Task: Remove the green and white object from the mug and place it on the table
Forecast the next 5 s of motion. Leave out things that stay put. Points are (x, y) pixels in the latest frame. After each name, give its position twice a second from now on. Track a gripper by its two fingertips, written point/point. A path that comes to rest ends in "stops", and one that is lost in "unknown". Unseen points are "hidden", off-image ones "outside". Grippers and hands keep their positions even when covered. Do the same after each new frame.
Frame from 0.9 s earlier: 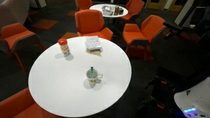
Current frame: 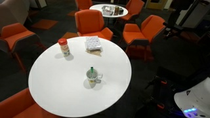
gripper: (165, 30)/(164, 34) (137, 38)/(138, 46) (122, 49)/(127, 58) (117, 53)/(126, 61) (117, 52)/(127, 58) (114, 53)/(125, 60) (99, 64)/(111, 68) (96, 69)/(100, 69) (91, 72)/(97, 72) (91, 73)/(94, 73) (92, 74)/(94, 73)

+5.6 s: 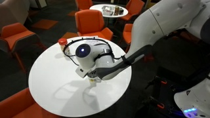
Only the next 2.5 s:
green and white marker: (93, 74) (94, 71) (104, 67) (119, 65) (121, 69) (121, 71)
gripper: (93, 73)/(93, 73) (92, 70)/(93, 70) (104, 63)/(105, 63) (119, 64)/(119, 64) (119, 68)/(121, 68) (114, 64)/(122, 64)

